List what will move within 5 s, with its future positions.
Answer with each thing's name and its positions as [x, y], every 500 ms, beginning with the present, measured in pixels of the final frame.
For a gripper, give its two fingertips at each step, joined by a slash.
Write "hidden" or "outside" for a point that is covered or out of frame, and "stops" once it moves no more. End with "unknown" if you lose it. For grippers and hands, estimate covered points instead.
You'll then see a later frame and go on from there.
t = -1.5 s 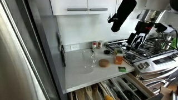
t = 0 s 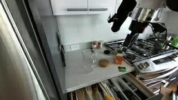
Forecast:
gripper: [129, 47]/[124, 51] [111, 41]/[108, 48] [109, 40]/[106, 47] [109, 40]/[106, 47] [108, 39]/[106, 46] [104, 24]/[106, 31] [102, 21]/[105, 28] [98, 17]/[102, 25] [90, 7]/[94, 16] [93, 3]/[96, 12] [94, 6]/[96, 15]

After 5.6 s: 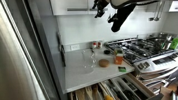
gripper: [93, 9]/[95, 17] [94, 10]/[97, 18] [99, 9]/[104, 17] [100, 17]/[107, 23] [97, 5]/[101, 14] [93, 6]/[96, 15] [93, 7]/[95, 16] [92, 10]/[95, 18] [93, 10]/[98, 18] [95, 10]/[101, 17] [98, 11]/[105, 17]

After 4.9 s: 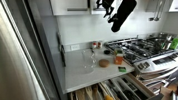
white cabinet door: [103, 7] [104, 7] [106, 7] [108, 7] [109, 7] [112, 7] [114, 7] [117, 6] [119, 6] [120, 6] [120, 6]
gripper: [97, 11]/[104, 17] [101, 12]/[108, 18] [105, 12]/[113, 17] [108, 12]/[116, 18] [111, 12]/[118, 17] [113, 12]/[121, 17] [116, 12]/[124, 17] [118, 12]/[126, 18] [119, 12]/[127, 18] stops

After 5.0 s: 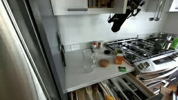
gripper: [120, 12]/[127, 19] [119, 12]/[125, 20] [118, 11]/[123, 20] [119, 11]/[123, 20] [120, 6]/[124, 15] [123, 3]/[127, 12] outside/[135, 9] [134, 3]/[140, 12] [137, 4]/[146, 12] [149, 5]/[162, 10] [148, 5]/[161, 10]

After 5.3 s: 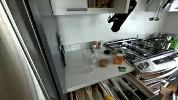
gripper: [148, 4]/[163, 9] outside/[166, 4] outside/[165, 4] outside outside/[128, 1] outside/[108, 4] outside/[102, 2] outside/[85, 0] outside/[81, 0] outside/[81, 2] outside/[80, 1]

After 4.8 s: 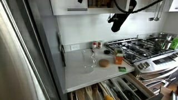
gripper: outside/[80, 1] outside/[82, 3] outside/[86, 4] outside/[89, 6] [92, 1]/[92, 9] [92, 1]/[92, 9] [94, 2]/[95, 10] [96, 6]/[98, 12] [96, 6]/[98, 12] [94, 6]/[96, 13] [95, 7]/[96, 14]

